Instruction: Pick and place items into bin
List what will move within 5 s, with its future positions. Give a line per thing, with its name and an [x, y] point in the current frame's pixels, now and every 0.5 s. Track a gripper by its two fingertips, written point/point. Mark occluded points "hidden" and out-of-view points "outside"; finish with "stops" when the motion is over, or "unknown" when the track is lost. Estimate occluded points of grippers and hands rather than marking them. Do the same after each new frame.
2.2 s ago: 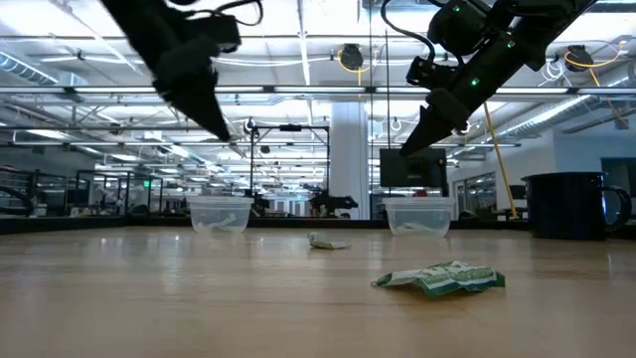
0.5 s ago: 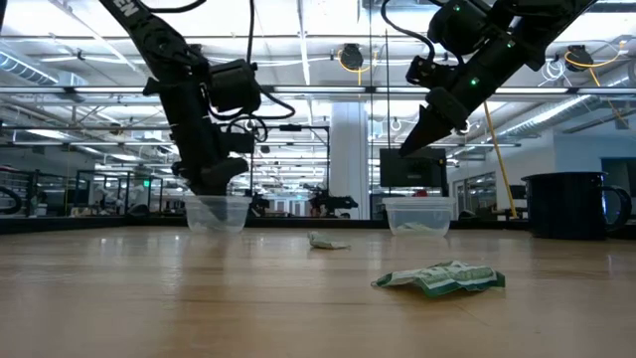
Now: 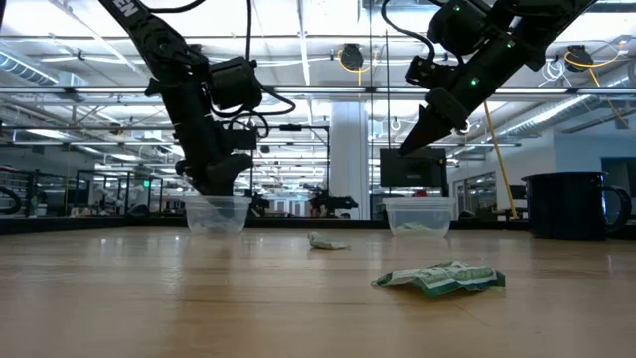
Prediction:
crumpled pale green wrapper: hidden hidden hidden hidden hidden hidden hidden hidden [632, 270] [626, 210] [439, 125]
robot's left gripper: [229, 215]/[233, 217] [259, 182]/[264, 182] [288, 136]/[293, 135] [294, 127]/[298, 125] [301, 112]/[304, 107] [324, 143]/[328, 139] [330, 139]/[335, 135] stops
robot's right gripper: [408, 148]/[409, 148] [408, 146]/[408, 145] [454, 123]/[447, 124] [457, 101]/[447, 106] [455, 114]/[445, 118] [567, 144]/[543, 150] outside/[600, 161] outside outside [618, 186]/[617, 186] [443, 118]/[443, 118]

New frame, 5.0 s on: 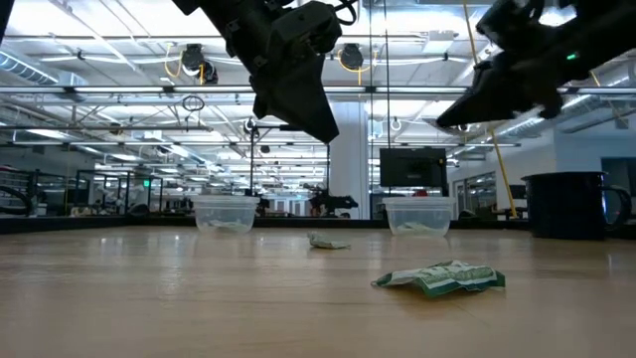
crumpled pale green wrapper: [327, 243] [327, 243] [327, 243] [327, 243] [327, 243] [327, 243] [327, 243] [327, 243] [323, 236] [299, 215] [271, 191]
crumpled pale green wrapper: [439, 125] [426, 160] [425, 182] [423, 203] [422, 219] stops
robot's left gripper: [332, 138]/[336, 134] [336, 135]/[340, 130] [336, 135]/[340, 130] [335, 135]/[340, 130] [335, 136]/[339, 131] [322, 146]/[327, 143] [316, 212]/[323, 211] [314, 219]/[321, 219] [312, 240]/[318, 241] [317, 230]/[317, 230] [262, 133]/[262, 133]
robot's right gripper: [443, 118]/[443, 118] [429, 154]/[429, 154] [420, 181]/[420, 181] [422, 198]/[422, 197] [423, 204]/[422, 202] [410, 150]/[410, 150] [431, 112]/[426, 119] stops

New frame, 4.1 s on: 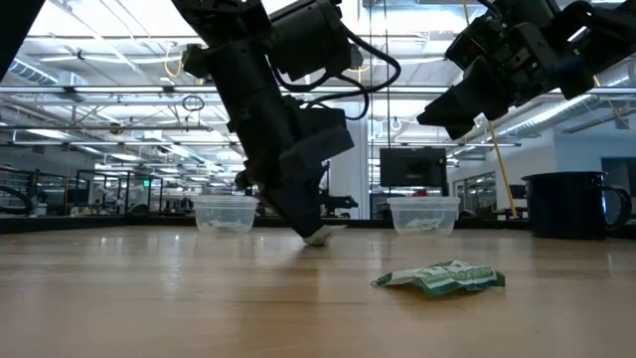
crumpled pale green wrapper: [322, 235] [294, 211] [265, 186] [241, 174] [232, 206] [226, 212] [224, 215] stops
robot's left gripper: [313, 240]/[317, 241] [313, 212]/[313, 212] [256, 131]/[256, 131] [239, 176]/[240, 177] [233, 205]/[233, 205] [224, 205]/[225, 206] [223, 204]/[226, 206] [227, 196]/[232, 200] [267, 150]/[271, 152] [270, 144]/[275, 145] [271, 139]/[276, 140]
robot's right gripper: [431, 109]/[425, 116] [431, 109]/[425, 116] [430, 107]/[424, 115] [430, 107]/[424, 115] [430, 107]/[424, 115] [430, 107]/[424, 115] [430, 108]/[424, 115] [447, 122]/[438, 128] [495, 84]/[473, 94] [485, 60]/[430, 86] [451, 253]/[419, 251]

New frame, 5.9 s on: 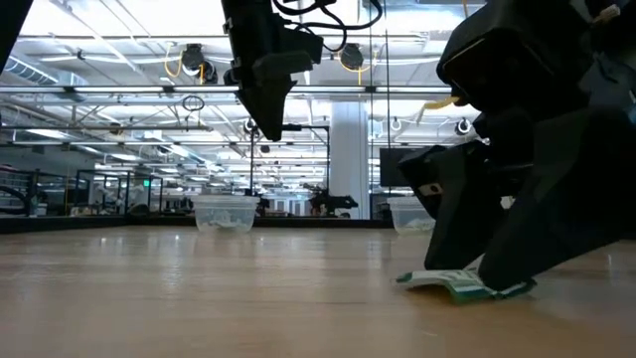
crumpled green and white wrapper: [466, 281] [444, 249] [449, 149] [433, 164] [426, 191] [423, 212] [423, 219] stops
robot's left gripper: [271, 138]/[276, 140] [271, 138]/[276, 140] [271, 138]/[276, 140] [271, 139]/[276, 140] [283, 137]/[289, 137] [289, 135]/[295, 136] [260, 107]/[264, 107] outside [133, 53]/[137, 47] [147, 64]/[149, 55] [144, 52]/[145, 44]
robot's right gripper: [494, 288]/[458, 280] [463, 263]/[461, 262] [468, 140]/[467, 140] [441, 153]/[441, 153] [436, 185]/[435, 184] [429, 176]/[429, 174] [442, 104]/[441, 106] [465, 78]/[462, 82] [479, 79]/[474, 85] [488, 56]/[479, 66] [516, 47]/[505, 58]

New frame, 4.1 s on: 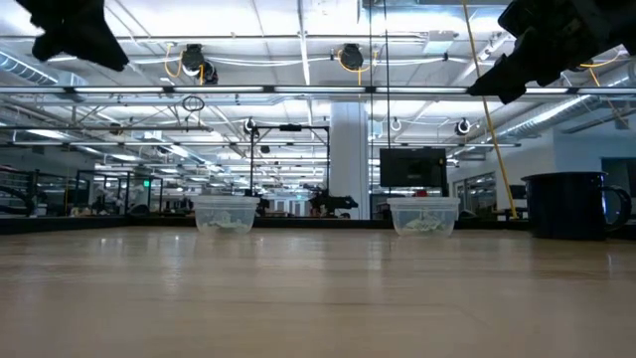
robot's left gripper: [128, 69]/[133, 63] [147, 59]/[149, 51] [142, 48]/[143, 40] [140, 31]/[140, 21] [138, 28]/[127, 16] [142, 32]/[133, 23] [139, 63]/[130, 54] [141, 83]/[132, 74] stops
robot's right gripper: [480, 79]/[474, 86] [492, 55]/[484, 65] [519, 47]/[508, 58] [508, 72]/[498, 82] [507, 63]/[498, 73] stops

